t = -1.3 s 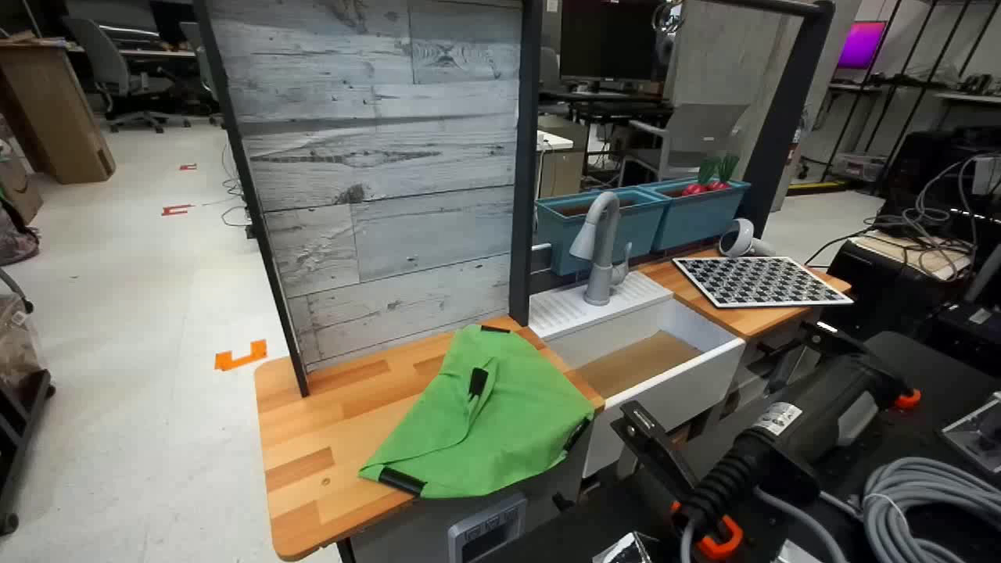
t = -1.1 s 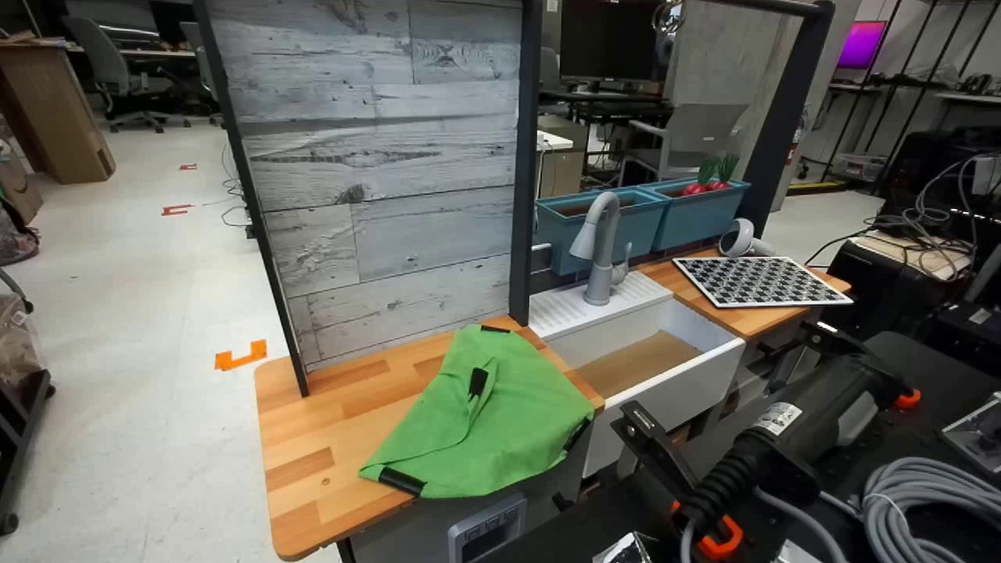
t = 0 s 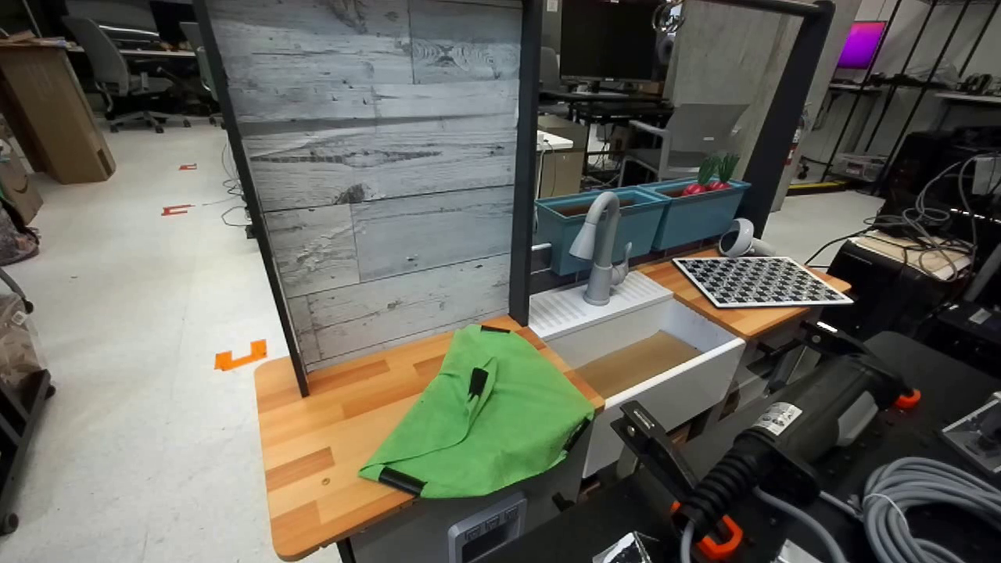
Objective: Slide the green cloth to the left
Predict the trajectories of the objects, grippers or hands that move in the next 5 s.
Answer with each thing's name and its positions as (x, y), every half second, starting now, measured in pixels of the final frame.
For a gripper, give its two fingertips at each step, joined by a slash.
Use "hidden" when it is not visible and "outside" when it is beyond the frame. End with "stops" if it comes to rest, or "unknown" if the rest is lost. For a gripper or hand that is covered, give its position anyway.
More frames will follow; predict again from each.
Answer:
gripper: outside outside outside outside (799, 17)/(723, 5) (649, 167)/(580, 180) (586, 280)/(527, 298) (551, 351)/(496, 376) (533, 365)/(485, 396) (522, 374)/(475, 405) (516, 376)/(473, 413)

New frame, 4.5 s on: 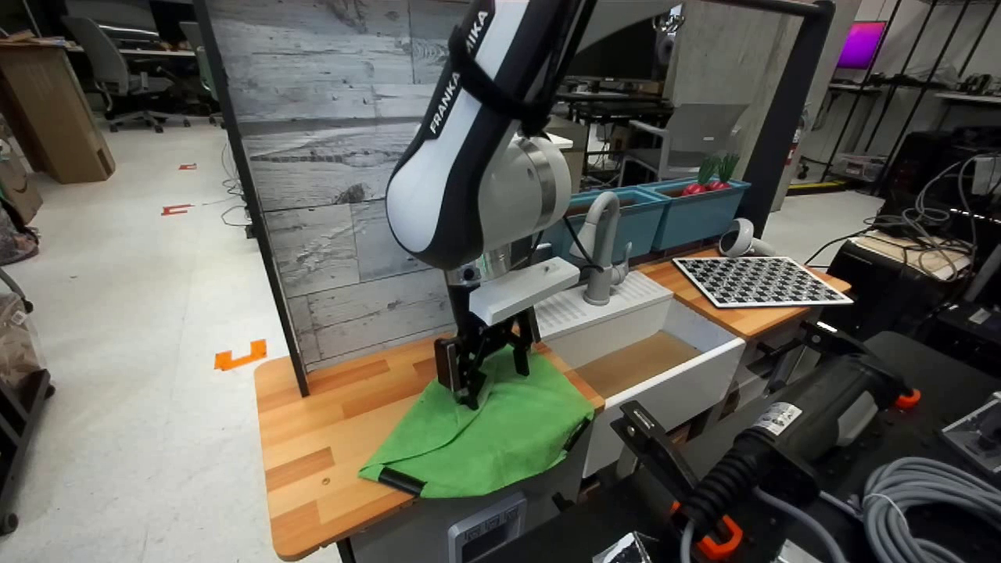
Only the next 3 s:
green cloth: (482, 419) (481, 420) (472, 427) (433, 439) (394, 452) (385, 451) (377, 449)
gripper: (522, 374)/(476, 405) (516, 376)/(473, 412) (502, 382)/(466, 427) (464, 388)/(427, 437) (430, 392)/(389, 443) (421, 396)/(380, 448) (410, 373)/(362, 420)

